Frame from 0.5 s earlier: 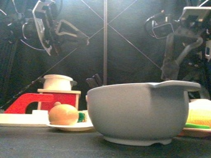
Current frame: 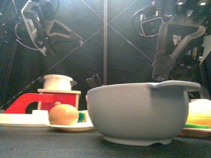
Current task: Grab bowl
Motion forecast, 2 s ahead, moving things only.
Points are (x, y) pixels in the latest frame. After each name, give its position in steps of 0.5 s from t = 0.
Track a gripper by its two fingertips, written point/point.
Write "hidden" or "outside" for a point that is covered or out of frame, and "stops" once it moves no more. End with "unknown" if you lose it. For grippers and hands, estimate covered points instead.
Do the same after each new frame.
gray bowl: (138, 111) (138, 111) (137, 111) (136, 76) (133, 63)
right gripper: (156, 79)/(161, 80) (138, 91)/(145, 92) (143, 101)/(152, 99) (143, 85)/(149, 85) (140, 73)/(145, 72)

